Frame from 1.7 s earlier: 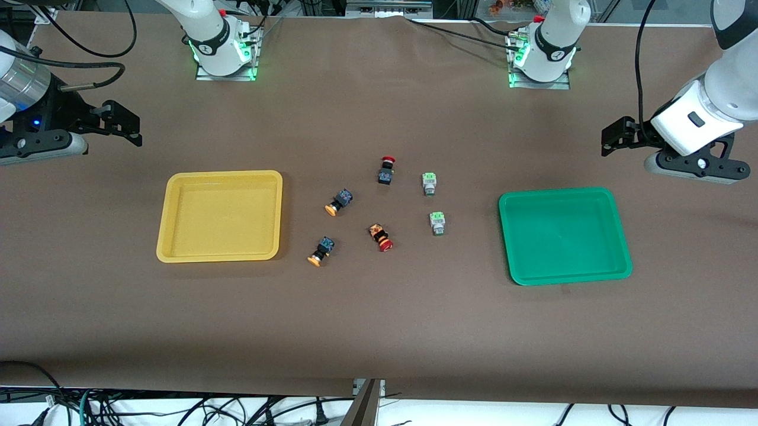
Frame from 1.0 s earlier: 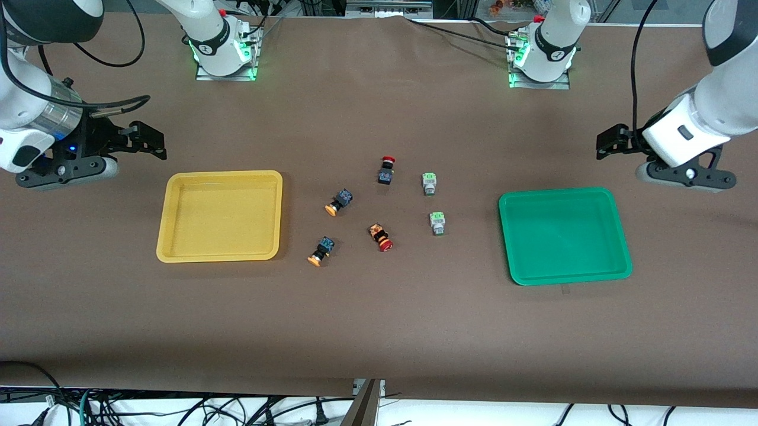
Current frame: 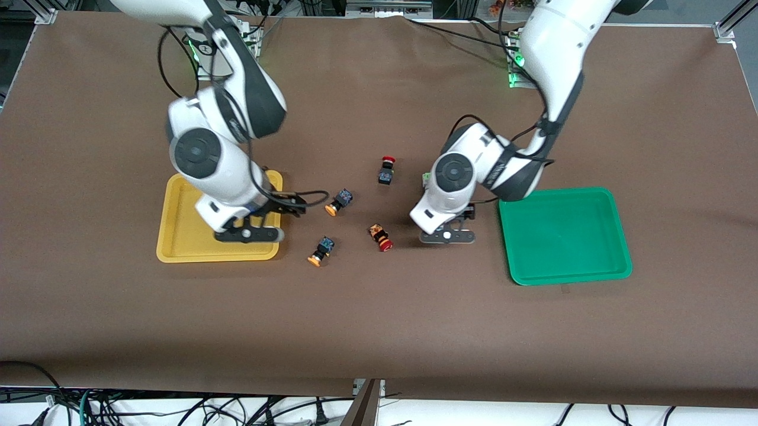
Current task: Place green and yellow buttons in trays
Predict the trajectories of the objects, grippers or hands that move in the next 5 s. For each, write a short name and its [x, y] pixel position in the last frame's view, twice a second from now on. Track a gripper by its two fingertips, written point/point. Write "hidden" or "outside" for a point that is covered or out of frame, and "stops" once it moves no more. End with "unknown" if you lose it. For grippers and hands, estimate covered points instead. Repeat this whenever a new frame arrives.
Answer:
yellow push button: [321, 251] [321, 251] [320, 251] [318, 250] [317, 250] hidden hidden hidden [237, 225] stops
robot's left gripper: [427, 218]/[460, 218] [423, 228]/[448, 227] [430, 225]/[443, 225] [488, 236]/[502, 239] [525, 234]/[545, 242] [458, 199]/[491, 206] [413, 177]/[443, 180] [414, 179]/[439, 183] [432, 181]/[446, 182] [509, 212]/[524, 217] [560, 228]/[573, 234]
robot's right gripper: [258, 213]/[295, 213] [290, 236]/[322, 243] [306, 245]/[333, 255] [317, 249]/[330, 254] [302, 242]/[315, 246] [232, 233]/[246, 233] [226, 220]/[248, 221] [273, 206]/[298, 214] [312, 195]/[335, 206] [337, 192]/[359, 204] [340, 196]/[351, 202]

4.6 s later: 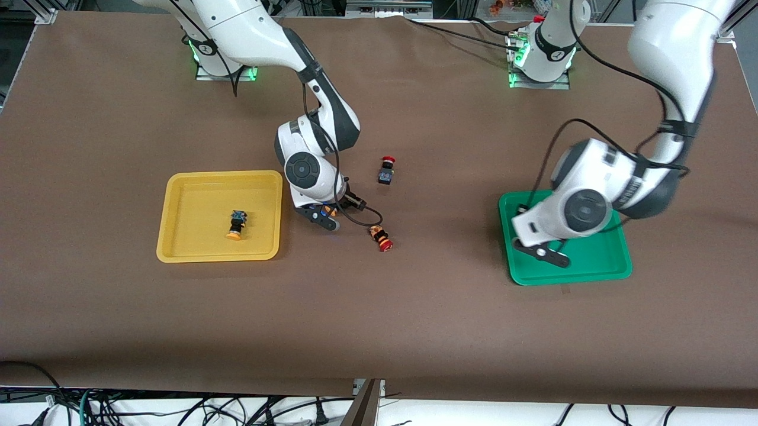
yellow push button: [339, 202] [335, 205] [291, 213] [262, 218] stops
robot's left gripper: [530, 219]/[545, 225] [561, 228]/[574, 234] [568, 224]/[602, 241] [616, 192]/[661, 208] [629, 173]/[678, 185] [652, 154]/[701, 158] [649, 155]/[697, 159] [651, 156]/[699, 159] [649, 155]/[697, 159] stops
robot's right gripper: [337, 193]/[358, 204] [340, 196]/[351, 202] [283, 202]/[296, 206] [259, 208]/[272, 210] [251, 209]/[274, 211] [247, 205]/[279, 208] [209, 172]/[247, 171] [165, 138]/[207, 135] [152, 136]/[193, 133] [126, 133]/[169, 129] [118, 129]/[162, 126]

